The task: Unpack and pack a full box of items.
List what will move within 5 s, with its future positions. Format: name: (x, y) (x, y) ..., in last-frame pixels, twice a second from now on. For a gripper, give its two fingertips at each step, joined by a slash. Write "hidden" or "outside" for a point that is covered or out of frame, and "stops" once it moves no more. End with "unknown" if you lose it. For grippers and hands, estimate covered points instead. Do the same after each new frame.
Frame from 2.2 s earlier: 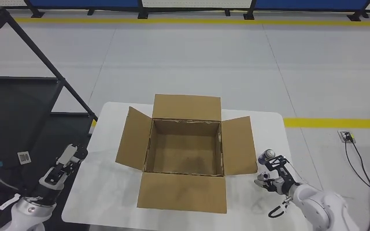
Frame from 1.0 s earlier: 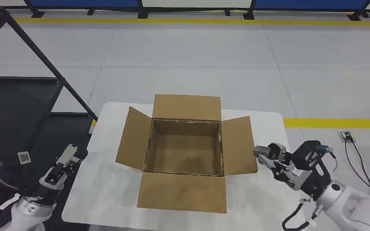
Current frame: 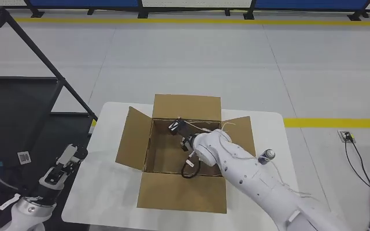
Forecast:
dark blue spray can: (266, 157) (266, 157) (266, 157) (266, 157) hidden hidden (266, 157) (266, 157) (266, 157) (279, 137) (207, 160)
robot's right gripper: (183, 142)/(187, 138) (186, 146)/(190, 143) (179, 152)/(198, 135) (174, 157)/(193, 136) (185, 161)/(210, 133) (290, 138)/(322, 129) (278, 168)/(300, 157) (261, 165)/(282, 153) (262, 157)/(273, 151) (278, 138)/(285, 133) (203, 164)/(209, 155)

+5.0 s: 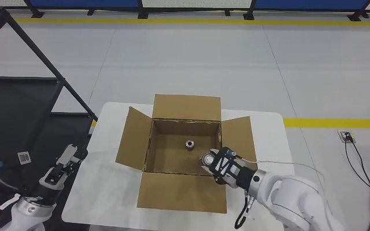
dark blue spray can: (207, 160) (190, 154) stops
robot's left gripper: (81, 146)/(73, 147) (81, 146)/(73, 147) (81, 146)/(73, 147) (81, 146)/(73, 147) (81, 146)/(73, 147) (81, 146)/(73, 147) (99, 148)/(105, 145) (124, 152)/(139, 153) (144, 156)/(162, 163) (156, 160)/(176, 167) (157, 160)/(175, 166)
robot's right gripper: (203, 164)/(209, 155) (184, 154)/(189, 148) (184, 155)/(189, 149) (179, 161)/(193, 144) (180, 159)/(194, 141) (185, 170)/(208, 139) (191, 161)/(215, 133) (260, 142)/(275, 134) (254, 144)/(261, 144) (239, 150)/(236, 143) (217, 151)/(213, 145)

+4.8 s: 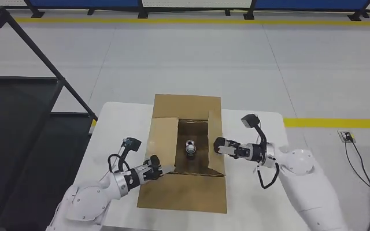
robot's left gripper: (157, 160)/(175, 166) (157, 160)/(175, 166) (160, 164)/(179, 169) (161, 163)/(180, 167) (161, 160)/(179, 162) (144, 152)/(150, 156) (137, 163)/(135, 169) (130, 160)/(127, 159) (128, 185)/(130, 180) (140, 193)/(146, 189) (144, 189)/(147, 186)
robot's right gripper: (220, 150)/(215, 144) (214, 152)/(211, 147) (192, 154)/(200, 147) (190, 154)/(199, 147) (189, 150)/(197, 143) (217, 130)/(216, 125) (237, 126)/(231, 124) (229, 99)/(231, 110) (218, 95)/(225, 108) (210, 101)/(218, 113) (213, 98)/(218, 110)

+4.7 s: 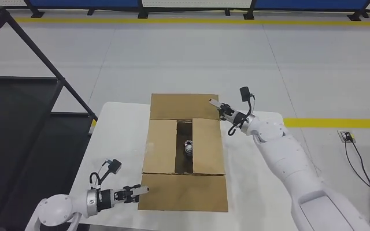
robot's left gripper: (142, 192)/(148, 189) (145, 187)/(146, 185) (146, 180)/(142, 180) (146, 180)/(141, 181) (144, 179)/(139, 178) (145, 166)/(144, 162) (148, 158)/(152, 152) (154, 152)/(164, 146) (157, 149)/(171, 142) (159, 145)/(174, 139) (118, 133)/(112, 122)
robot's right gripper: (210, 100)/(217, 112) (216, 96)/(220, 107) (221, 93)/(221, 104) (214, 99)/(221, 111) (214, 95)/(216, 108) (211, 97)/(214, 108) (203, 103)/(212, 118) (203, 107)/(212, 123) (201, 119)/(209, 133) (201, 128)/(211, 140) (203, 131)/(211, 141)

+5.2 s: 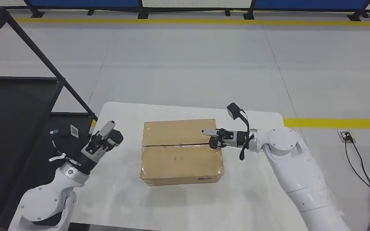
clear tape strip: hidden hidden hidden hidden hidden hidden hidden (102, 150) (101, 143) (104, 136) (120, 133)
robot's left gripper: (119, 133)/(113, 122) (116, 134)/(108, 123) (99, 145)/(87, 130) (106, 152)/(96, 137) (123, 176)/(116, 156) (133, 165)/(122, 144) (123, 152)/(100, 135) (112, 145)/(85, 130) (111, 137)/(84, 121) (110, 130)/(81, 116) (119, 125)/(96, 111)

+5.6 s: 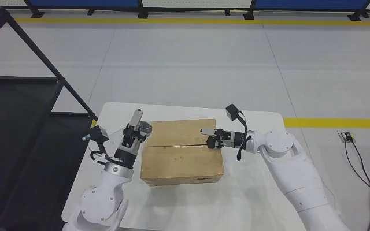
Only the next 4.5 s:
clear tape strip: (139, 128) (150, 127) (160, 127) (166, 125) (171, 125) (171, 125) (169, 125) (183, 123) (192, 124) (200, 125)
robot's left gripper: (145, 124)/(139, 110) (157, 126)/(161, 114) (168, 127)/(178, 118) (171, 125)/(182, 114) (176, 124)/(191, 115) (176, 124)/(191, 115) (173, 124)/(189, 115) (185, 120)/(210, 113) (195, 125)/(222, 120) (202, 124)/(230, 118)
robot's right gripper: (202, 130)/(209, 142) (202, 130)/(209, 141) (202, 130)/(209, 142) (208, 129)/(214, 140) (228, 133)/(230, 144) (233, 135)/(233, 146) (234, 136)/(233, 147) (247, 135)/(242, 146) (252, 137)/(246, 148) (254, 139)/(247, 150)

